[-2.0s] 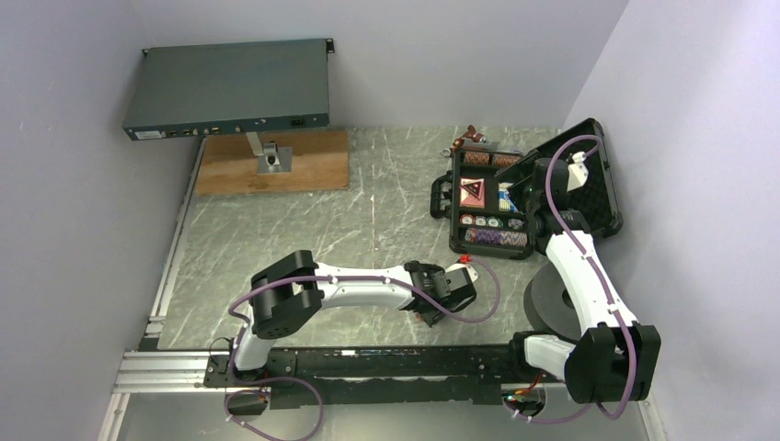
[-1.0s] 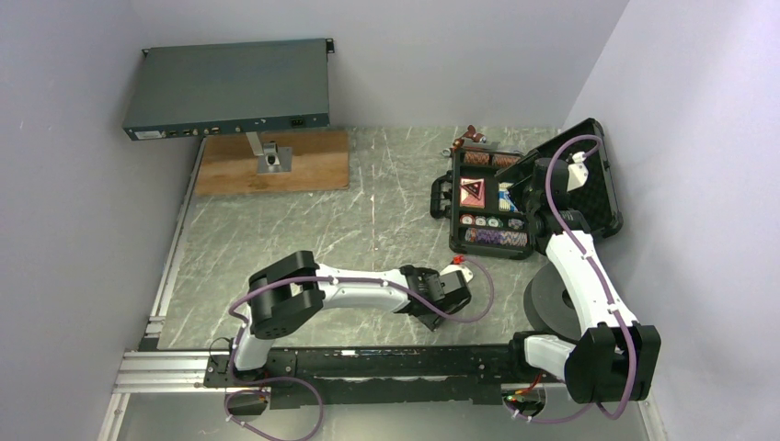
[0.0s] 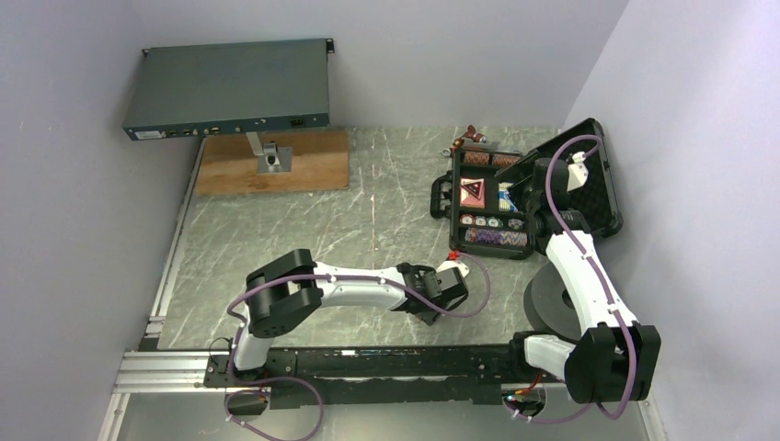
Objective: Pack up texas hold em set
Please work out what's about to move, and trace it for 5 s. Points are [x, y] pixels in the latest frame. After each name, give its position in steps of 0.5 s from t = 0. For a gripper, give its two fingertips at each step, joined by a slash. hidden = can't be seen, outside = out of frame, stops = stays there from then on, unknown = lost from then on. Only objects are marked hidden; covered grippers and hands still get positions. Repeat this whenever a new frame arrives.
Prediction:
robot's left gripper: [419, 306]/[429, 315] [417, 300]/[425, 308] [413, 300]/[433, 320] [414, 306]/[432, 323] [408, 299]/[427, 318] [408, 295]/[426, 312] [409, 301]/[425, 315] [411, 302]/[422, 312] [412, 301]/[422, 310] [418, 294]/[426, 302] [392, 257]/[420, 282]

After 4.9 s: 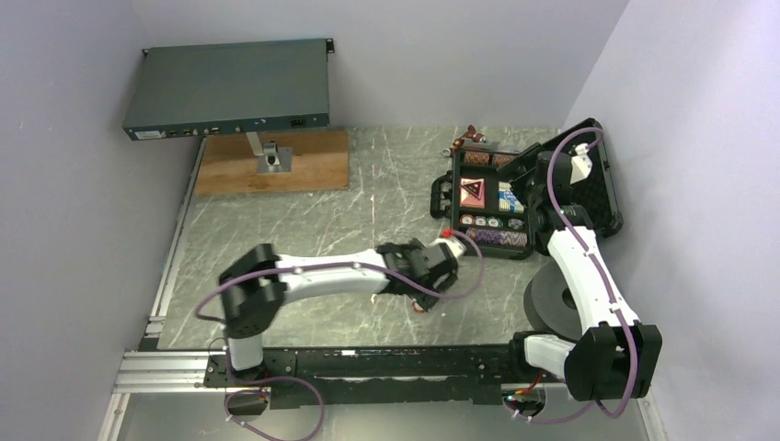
black poker case: [530, 195] [530, 195] [530, 195] [530, 195] [511, 190] [490, 199] [490, 199] [490, 199] [474, 200] [434, 214] [427, 219]
robot's left gripper: [404, 273]/[428, 296] [315, 212]/[350, 231] [303, 228]/[334, 249] [304, 229]/[335, 250] [303, 229]/[334, 251] [300, 230]/[331, 251] [299, 229]/[330, 251] [299, 228]/[330, 250] [298, 228]/[329, 250] [314, 228]/[347, 241] [348, 230]/[361, 227]
robot's right gripper: [505, 164]/[525, 191] [542, 143]/[577, 165] [626, 159]/[653, 191] [597, 170]/[621, 199] [557, 143]/[580, 165] [474, 151]/[492, 165] [522, 127]/[549, 148] [502, 159]/[529, 172] [484, 160]/[511, 169] [432, 182]/[460, 184] [435, 198]/[464, 203]

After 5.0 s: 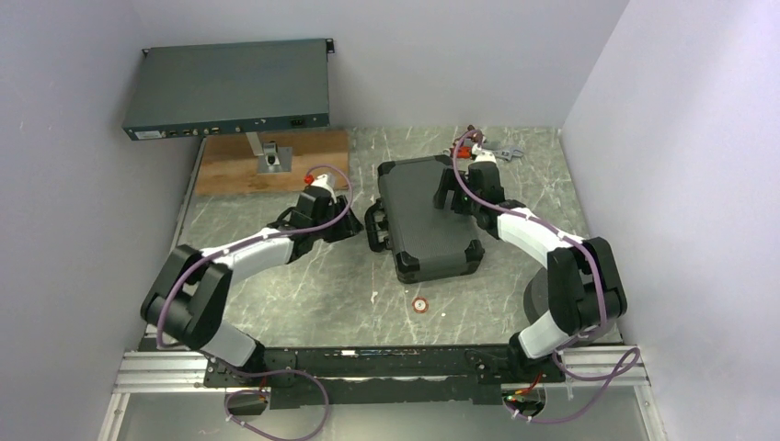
robot's left gripper: [350, 231]/[363, 227] [359, 229]/[368, 225] [357, 227]/[360, 226] [360, 232]/[362, 231] [363, 233]/[364, 232] [371, 227]/[372, 226] [375, 222]/[377, 222] [380, 221]/[381, 221] [381, 221]/[381, 221] [379, 223]/[379, 223] [368, 225]/[381, 224]

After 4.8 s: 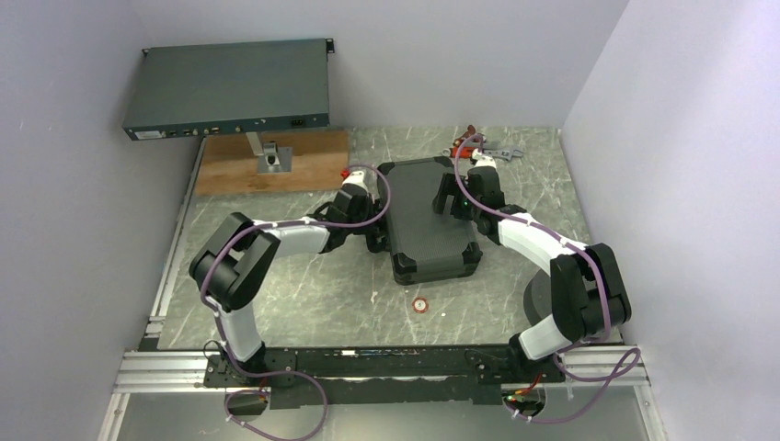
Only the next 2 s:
robot's left gripper: [376, 223]/[380, 223] [349, 205]/[375, 207] [288, 193]/[327, 196] [233, 199]/[279, 203] [214, 212]/[261, 214]
robot's right gripper: [433, 205]/[463, 209] [433, 204]/[463, 209] [421, 201]/[450, 199] [432, 192]/[461, 188] [442, 199]/[471, 196]

